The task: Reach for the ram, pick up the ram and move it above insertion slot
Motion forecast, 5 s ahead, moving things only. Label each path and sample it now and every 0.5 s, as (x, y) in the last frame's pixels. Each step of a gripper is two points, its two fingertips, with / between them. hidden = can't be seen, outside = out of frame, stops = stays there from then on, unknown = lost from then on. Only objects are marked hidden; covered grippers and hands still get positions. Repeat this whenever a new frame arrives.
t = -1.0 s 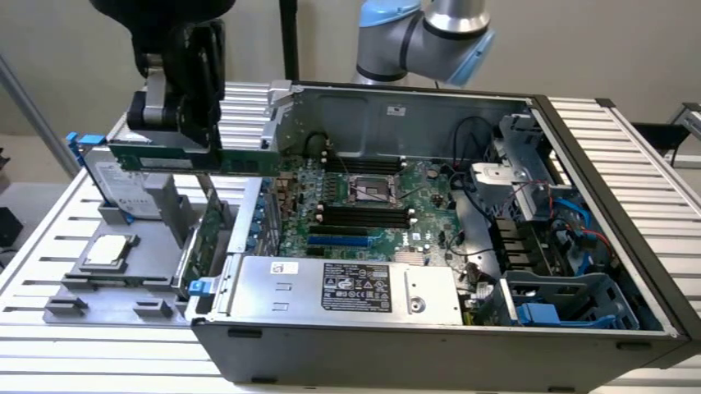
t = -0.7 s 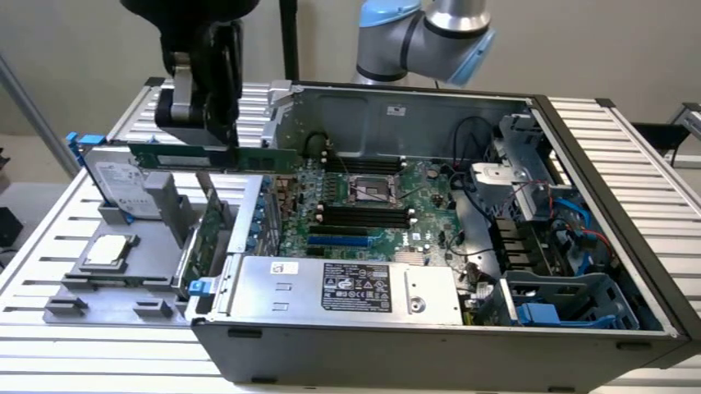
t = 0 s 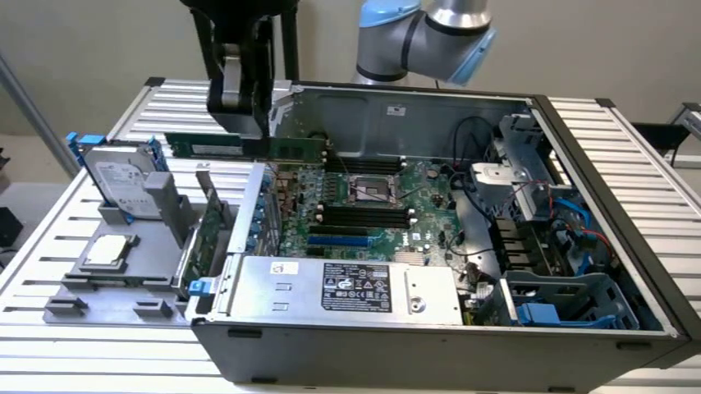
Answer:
green RAM stick: (246, 148) (264, 140) (281, 132) (297, 125) (312, 119) (328, 114) (344, 111) (363, 113) (377, 117) (383, 119) (383, 119)
gripper: (258, 149)/(258, 152) (277, 142)/(277, 144) (294, 134)/(293, 137) (309, 127)/(309, 130) (323, 121)/(323, 124) (336, 116)/(336, 118) (351, 113)/(351, 115) (370, 115)/(370, 117) (388, 121)/(388, 123) stops

